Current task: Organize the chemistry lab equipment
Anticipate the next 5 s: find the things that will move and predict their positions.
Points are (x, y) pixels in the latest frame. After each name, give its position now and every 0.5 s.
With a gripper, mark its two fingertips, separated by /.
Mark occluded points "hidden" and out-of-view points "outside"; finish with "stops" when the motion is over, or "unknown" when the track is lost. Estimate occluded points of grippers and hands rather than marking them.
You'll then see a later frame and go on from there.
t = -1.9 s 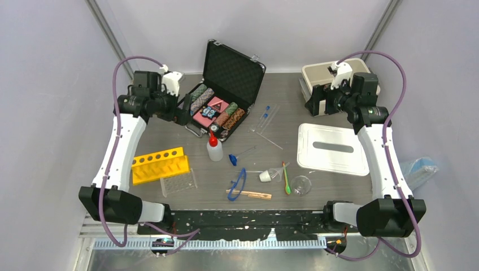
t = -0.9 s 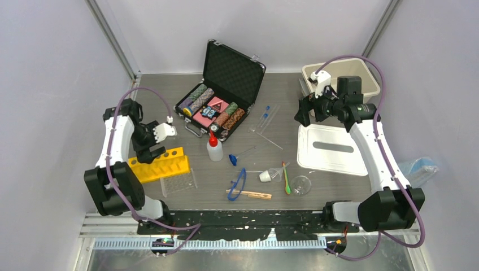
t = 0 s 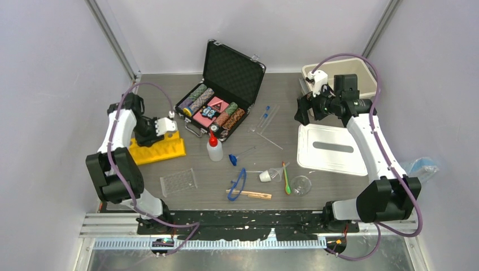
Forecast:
yellow test tube rack: (156, 148) (150, 123) stops
large glass test tube: (269, 120) (269, 120) (269, 120) (269, 120) (270, 120) (275, 123) (282, 126) (278, 102) (245, 111) (222, 128) (220, 132)
robot's left gripper: (150, 138)/(151, 146) (144, 113)/(145, 120) (142, 104)/(144, 123) (143, 87)/(160, 104) (145, 99)/(167, 105) (147, 105)/(169, 110) (146, 104)/(168, 110) (153, 95)/(174, 102) (194, 100)/(202, 110) (210, 117)/(215, 126) (213, 122)/(215, 126)
robot's right gripper: (296, 118)/(312, 108) (295, 114)/(312, 105) (295, 111)/(311, 101) (281, 106)/(295, 99) (267, 118)/(278, 117) (266, 123)/(276, 123) (282, 130)/(285, 131) (284, 110)/(287, 110) (242, 115)/(243, 111) (228, 133)/(229, 128) (226, 138)/(226, 133)

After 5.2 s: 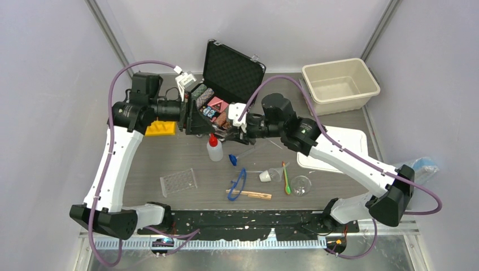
large glass test tube: (219, 133) (218, 133) (145, 102) (128, 103) (126, 104) (126, 105) (128, 110) (128, 113) stops
robot's left gripper: (212, 124)/(216, 129) (207, 124)/(209, 125) (142, 95)/(145, 96) (125, 100)/(128, 100) (121, 98)/(125, 99) (125, 99)/(128, 99) (129, 104)/(132, 105) (130, 107)/(133, 107) (119, 104)/(140, 105) (113, 83)/(139, 85) (125, 82)/(151, 86)
robot's right gripper: (226, 137)/(226, 133) (223, 144)/(225, 124) (240, 132)/(246, 110) (245, 133)/(251, 113) (245, 135)/(250, 116) (245, 137)/(250, 118) (245, 136)/(250, 117) (244, 134)/(250, 116) (245, 132)/(252, 116) (266, 117)/(278, 115) (271, 109)/(281, 108)

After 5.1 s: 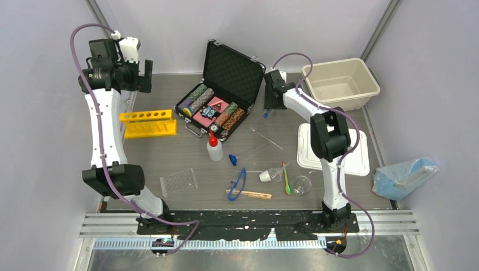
large glass test tube: (266, 118) (267, 118) (275, 122) (282, 124) (263, 108) (228, 128) (220, 134) (213, 130) (177, 115) (137, 103) (131, 106)
robot's left gripper: (125, 82)/(151, 85) (124, 82)/(150, 86) (124, 81)/(150, 85) (135, 85)/(159, 89) (172, 90)/(185, 97) (209, 124)/(213, 129) (216, 131)/(218, 132) (216, 132)/(216, 132) (165, 100)/(167, 100) (133, 105)/(136, 105) (133, 104)/(135, 105)
robot's right gripper: (269, 108)/(280, 108) (270, 113)/(278, 113) (279, 123)/(283, 123) (282, 130)/(284, 130) (266, 103)/(268, 101) (229, 134)/(230, 131) (223, 139)/(223, 136) (222, 140)/(223, 134) (236, 131)/(245, 110) (245, 131)/(254, 112) (247, 130)/(255, 112)

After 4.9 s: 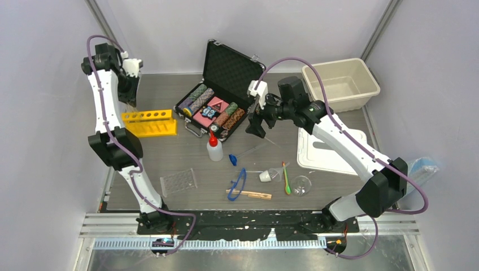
clear plastic tube rack: (179, 182) (179, 182) (179, 182) (179, 182) (179, 182) (179, 182) (179, 182) (179, 182) (177, 179) (171, 168) (166, 158)
robot's left gripper: (133, 104)/(135, 105) (133, 103)/(135, 104) (136, 106)/(138, 107) (139, 110)/(141, 111) (136, 109)/(146, 112) (134, 102)/(147, 106) (124, 79)/(146, 86) (161, 99)/(179, 113) (170, 167)/(178, 185) (171, 172)/(177, 191) (156, 143)/(160, 158)
robot's right gripper: (247, 130)/(255, 111) (248, 131)/(256, 113) (247, 133)/(255, 115) (246, 134)/(254, 117) (245, 132)/(252, 116) (244, 133)/(251, 117) (245, 134)/(253, 117) (262, 134)/(272, 119) (265, 141)/(275, 126) stops

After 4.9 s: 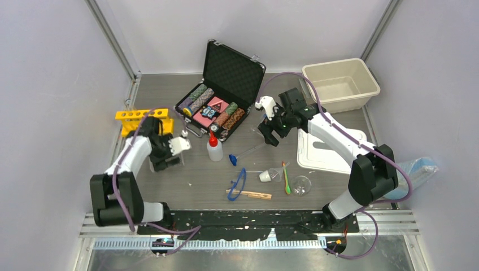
clear plastic tube rack: (167, 160) (165, 151) stops
small blue-capped tube: (260, 123) (260, 123) (260, 123) (260, 123) (260, 123) (267, 124) (278, 126) (260, 128) (236, 131) (215, 133) (202, 135)
robot's left gripper: (160, 153)/(164, 168) (159, 140)/(160, 158) (155, 130)/(162, 150) (159, 118)/(176, 133) (156, 114)/(175, 127) (156, 115)/(174, 127) (154, 114)/(172, 128) (158, 93)/(177, 108) (202, 125)/(209, 131) (207, 128)/(211, 130) (205, 130)/(205, 130)
robot's right gripper: (266, 142)/(276, 127) (266, 142)/(276, 127) (266, 138)/(275, 124) (263, 119)/(272, 111) (263, 122)/(275, 120) (259, 123)/(268, 122) (277, 128)/(278, 128) (262, 107)/(263, 106) (219, 129)/(219, 127) (213, 136)/(214, 134) (212, 144)/(216, 120)

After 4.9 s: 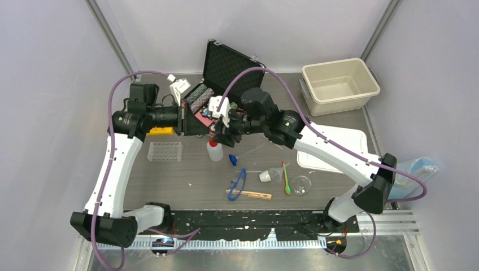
small blue-capped tube: (212, 133) (156, 144) (153, 147) (154, 147) stops
small blue-capped tube: hidden hidden hidden hidden hidden hidden hidden (263, 115) (263, 115) (266, 116) (283, 124)
robot's left gripper: (208, 130)/(209, 130) (163, 139)/(164, 139) (153, 143)/(154, 143) (155, 144)/(155, 145) (156, 147)/(157, 147) (154, 148)/(157, 150) (143, 138)/(160, 148) (132, 116)/(155, 124) (131, 116)/(154, 123) (129, 114)/(153, 121) (134, 112)/(157, 120)
robot's right gripper: (212, 140)/(215, 127) (230, 137)/(237, 114) (241, 141)/(248, 119) (242, 140)/(248, 118) (242, 140)/(249, 118) (242, 139)/(249, 117) (247, 133)/(257, 113) (266, 112)/(281, 108) (261, 111)/(275, 110) (266, 115)/(274, 115) (281, 125)/(282, 124)

